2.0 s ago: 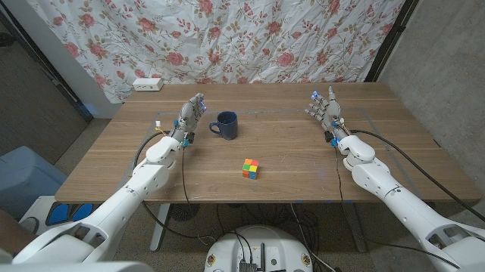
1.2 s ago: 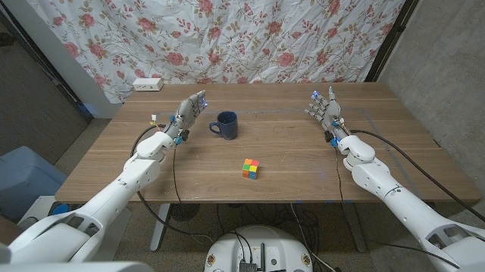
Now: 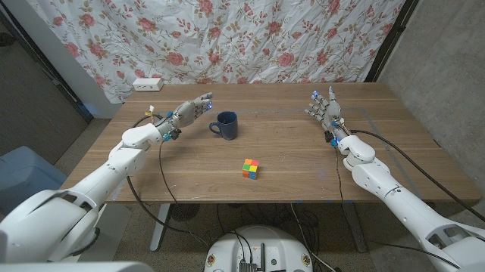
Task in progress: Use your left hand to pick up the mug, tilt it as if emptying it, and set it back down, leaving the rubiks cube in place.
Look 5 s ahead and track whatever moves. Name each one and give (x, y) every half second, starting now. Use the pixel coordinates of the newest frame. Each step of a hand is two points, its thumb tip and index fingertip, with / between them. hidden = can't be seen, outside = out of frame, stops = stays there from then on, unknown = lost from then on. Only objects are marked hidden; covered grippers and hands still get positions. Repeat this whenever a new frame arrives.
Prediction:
left robot hand: (209, 100)/(211, 94) (213, 104)/(216, 95) (214, 109)/(219, 96) (213, 114)/(218, 99) (215, 118)/(219, 102) (218, 121)/(222, 106) (221, 124)/(225, 109) (224, 127)/(225, 111) (225, 130)/(224, 112) (227, 131)/(223, 114) (229, 132)/(223, 115)

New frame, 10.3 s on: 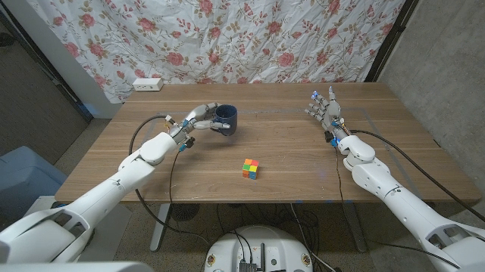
dark blue mug: (224, 120) (225, 119) (224, 118) (223, 118) (222, 119) (221, 121) (220, 123) (218, 124) (216, 124) stops
left robot hand: (230, 126)/(220, 106) (230, 126)/(222, 104) (228, 126)/(222, 101) (225, 127)/(222, 101) (222, 130)/(224, 102) (220, 133)/(226, 105) (217, 135)/(227, 108) (215, 135)/(228, 110) (213, 135)/(229, 111) (210, 133)/(229, 111) (209, 132)/(229, 112)

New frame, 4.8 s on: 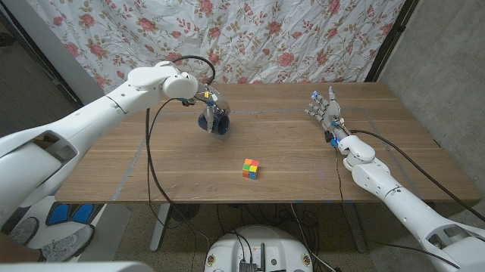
left robot hand: (209, 132)/(229, 111) (209, 132)/(230, 113) (209, 134)/(230, 114) (208, 135)/(231, 116) (210, 134)/(231, 114) (212, 133)/(231, 110) (214, 131)/(230, 107) (219, 130)/(229, 104) (221, 129)/(226, 103) (222, 129)/(222, 104) (222, 130)/(219, 105)

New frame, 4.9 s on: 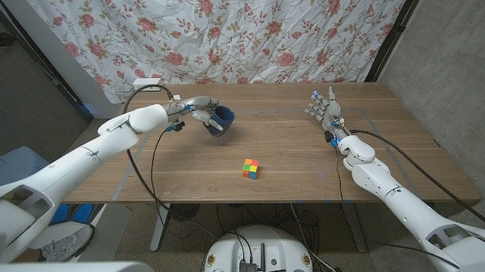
dark blue mug: (220, 121) (221, 124) (223, 127) (224, 128) stops
left robot hand: (222, 129)/(219, 104) (224, 131)/(218, 107) (228, 134)/(219, 111) (230, 134)/(220, 113) (234, 137)/(222, 116) (236, 139)/(224, 119) (236, 141)/(225, 120) (236, 140)/(224, 121) (234, 138)/(223, 121) stops

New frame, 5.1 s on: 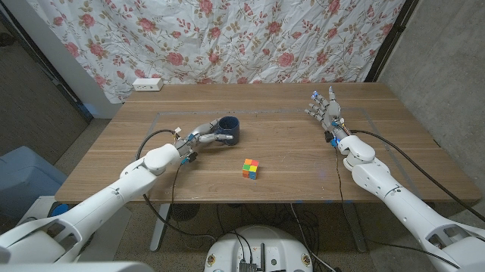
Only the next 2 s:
left robot hand: (233, 137)/(223, 119) (227, 133)/(220, 116) (221, 123)/(213, 109) (213, 115)/(205, 105) (207, 110)/(201, 104)

